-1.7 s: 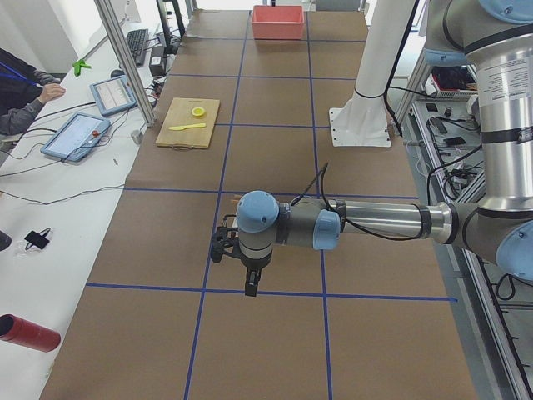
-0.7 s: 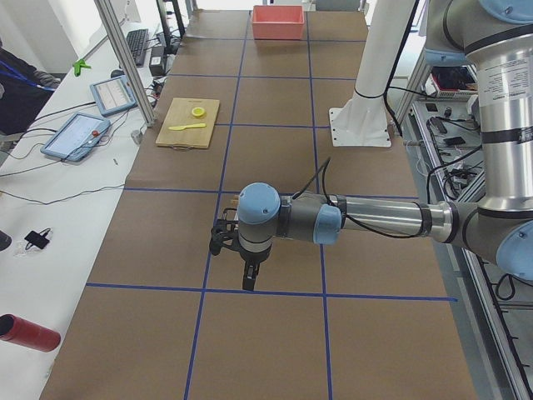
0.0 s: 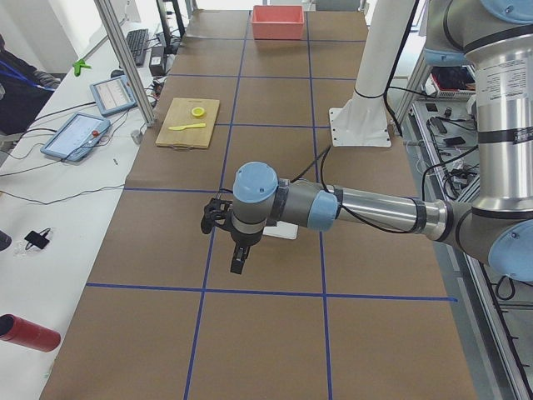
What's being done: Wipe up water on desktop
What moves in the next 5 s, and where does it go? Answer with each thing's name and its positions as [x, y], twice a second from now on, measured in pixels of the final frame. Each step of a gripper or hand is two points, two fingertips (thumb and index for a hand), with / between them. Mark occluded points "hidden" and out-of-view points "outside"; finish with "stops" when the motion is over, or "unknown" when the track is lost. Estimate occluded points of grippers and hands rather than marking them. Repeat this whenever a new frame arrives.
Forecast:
robot's left gripper: [237, 269]/[246, 241] [219, 261]/[232, 234] [214, 252]/[230, 226] [225, 232]/[239, 208] [240, 220]/[250, 196] [239, 214]/[248, 196] [241, 211]/[249, 195] [243, 209]/[249, 198] [244, 209]/[250, 198] [249, 210]/[254, 199] [250, 206]/[254, 197]

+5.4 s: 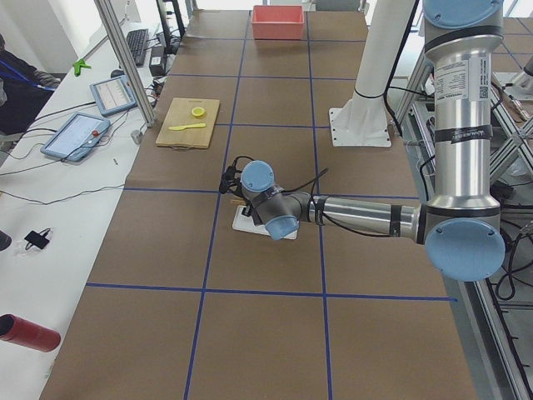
dark gray cloth: [264, 214] [264, 214] [264, 213] [256, 193] [248, 174] [243, 149] [241, 120] [238, 92] [243, 84] [249, 78] [256, 72]
robot's left gripper: [250, 207]/[254, 198] [250, 209]/[254, 200] [252, 205]/[252, 204] [252, 202]/[252, 201] [244, 173]/[244, 173] [230, 129]/[230, 129] [227, 96]/[227, 95] [233, 80]/[233, 79] [235, 66]/[235, 66] [250, 61]/[250, 60] [255, 58]/[255, 58]
robot's right gripper: outside outside outside outside outside [255, 6]/outside [248, 17]/[238, 10] [249, 38]/[236, 30] [256, 62]/[242, 53] [263, 73]/[248, 63] [266, 77]/[251, 67]

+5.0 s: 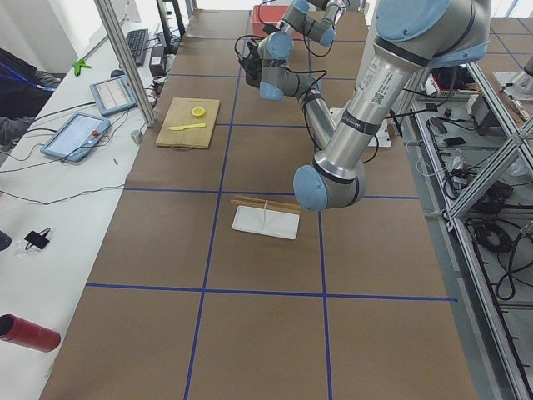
dark gray cloth: [256, 72] [259, 69] [261, 67] [261, 67] [258, 66] [249, 64] [241, 62] [237, 60] [244, 58] [251, 56] [260, 56]
hand (seated person's nearer hand) on the left: outside outside outside [44, 102]/[48, 102] [24, 74]/[33, 76] [27, 76]/[36, 80] [30, 79]/[38, 83] stops
hand (seated person's farther hand) on the right: outside outside outside [52, 87]/[57, 90] [34, 103]/[38, 109] stops
robot's left gripper: [255, 58]/[255, 58] [259, 55]/[259, 55] [264, 55]/[264, 54] [265, 55]/[265, 55] [265, 61]/[264, 59] [258, 88]/[251, 67] [239, 127]/[240, 105] [222, 171]/[231, 151] [220, 225]/[233, 204] [238, 274]/[248, 247] [258, 298]/[263, 265]
robot's right gripper: [266, 77]/[251, 67] [262, 76]/[252, 69] [260, 76]/[251, 69] [255, 73]/[254, 71] [253, 70]/[252, 70] [242, 60]/[242, 60] [231, 48]/[230, 48] [232, 47]/[232, 47] [238, 47]/[238, 47] [248, 44]/[248, 44] [262, 40]/[261, 40]

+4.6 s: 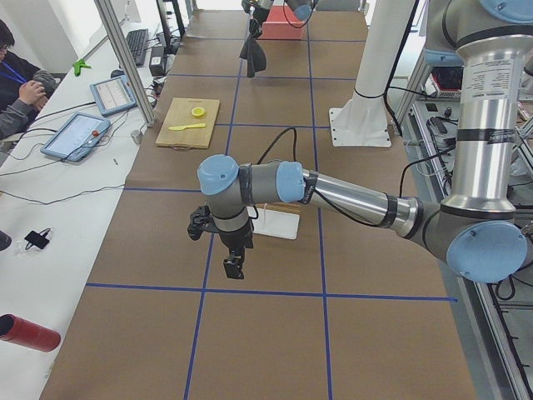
dark gray cloth: [252, 56] [261, 56] [267, 61] [266, 76] [265, 87] [268, 78] [271, 68] [274, 58] [278, 54] [282, 71] [286, 89]
robot's left gripper: [241, 279]/[250, 250] [260, 299]/[264, 267] stops
robot's right gripper: [251, 44]/[251, 43] [264, 40]/[264, 40] [269, 39]/[269, 39] [256, 60]/[256, 60] [261, 89]/[261, 89] [266, 93]/[266, 92] [273, 67]/[273, 66] [279, 38]/[279, 38] [278, 34]/[278, 33] [276, 61]/[276, 61] [286, 89]/[286, 89]

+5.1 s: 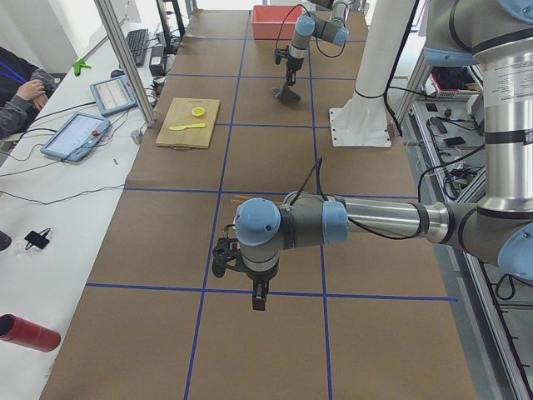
dark gray cloth: [287, 93] [288, 91] [285, 76] [283, 64] [285, 69] [286, 74] [288, 91] [280, 85] [266, 63] [265, 41] [268, 23]
hand (seated person's nearer hand) on the left: [37, 81]/[43, 84] [70, 71]/[79, 74] stops
pointing hand of a second person: outside outside outside outside outside outside [242, 398]/[251, 383] [220, 398]/[231, 383] [186, 398]/[198, 383] [177, 398]/[196, 381] [172, 397]/[196, 379]
robot's right gripper: [288, 91]/[288, 90] [287, 81]/[287, 81] [288, 57]/[288, 57] [289, 35]/[289, 35] [285, 42]/[285, 41] [288, 73]/[288, 73] [292, 91]/[292, 91] [282, 78]/[282, 78] [268, 50]/[268, 50] [262, 27]/[262, 27] [268, 3]/[268, 3]

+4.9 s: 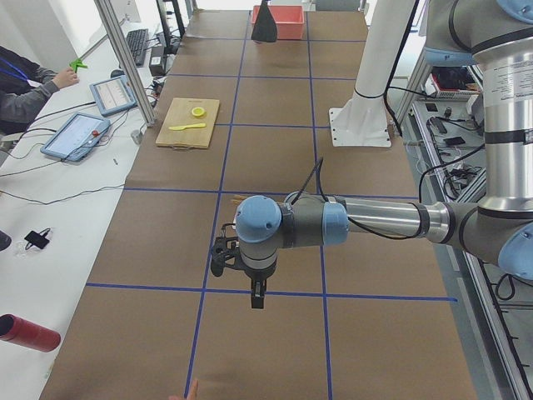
dark gray cloth: [264, 25] [279, 17] [294, 9] [300, 6] [297, 7] [293, 8] [291, 12] [291, 19] stops
hand (seated person's nearer hand) on the left: [71, 70]/[78, 75] [71, 70]/[78, 75] [71, 70]/[78, 75] [78, 71]/[86, 74] [92, 73]/[100, 73] [106, 75]/[115, 72] [113, 76]/[123, 71] stops
hand (seated person's farther hand) on the right: outside outside outside outside outside outside outside [47, 69]/[52, 73] [73, 60]/[80, 61] [108, 48]/[115, 46] [132, 39]/[140, 35]
robot's left gripper: [259, 301]/[262, 269] [258, 301]/[261, 268] [257, 301]/[261, 268] [255, 300]/[259, 268] [256, 301]/[260, 268] [256, 301]/[260, 268] [256, 301]/[260, 268] [258, 303]/[261, 270] [267, 312]/[269, 279] [270, 315]/[271, 282] [271, 315]/[272, 282]
robot's right gripper: [265, 10]/[264, 9] outside outside outside outside outside outside outside [274, 1]/outside stops

